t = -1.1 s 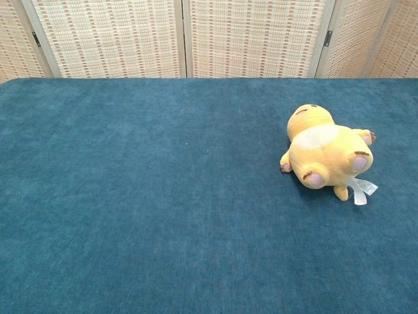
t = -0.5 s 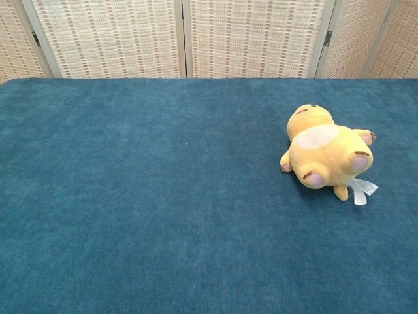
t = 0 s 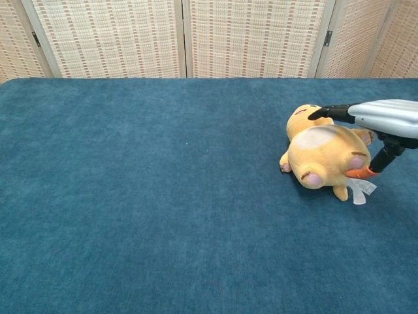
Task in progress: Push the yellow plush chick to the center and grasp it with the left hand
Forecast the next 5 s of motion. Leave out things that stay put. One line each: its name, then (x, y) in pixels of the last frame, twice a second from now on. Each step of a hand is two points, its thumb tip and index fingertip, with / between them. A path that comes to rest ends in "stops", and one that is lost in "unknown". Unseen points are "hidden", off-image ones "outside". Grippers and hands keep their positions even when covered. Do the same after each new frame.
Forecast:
yellow plush chick: (325, 150) (302, 142) (190, 172) (169, 195) (169, 199) (169, 199) (168, 198) (152, 189) (91, 171) (21, 167) (3, 195)
left robot hand: outside outside outside outside outside (72, 240)/(126, 153) (183, 248)/(237, 176) (165, 224)/(200, 174) (98, 203)/(121, 172) (11, 205)/(41, 164) (0, 222)/(29, 161)
right robot hand: (346, 174)/(309, 118) (313, 150)/(293, 120) (201, 184)/(176, 151) (191, 222)/(142, 153) (277, 204)/(217, 108) outside outside outside outside outside outside

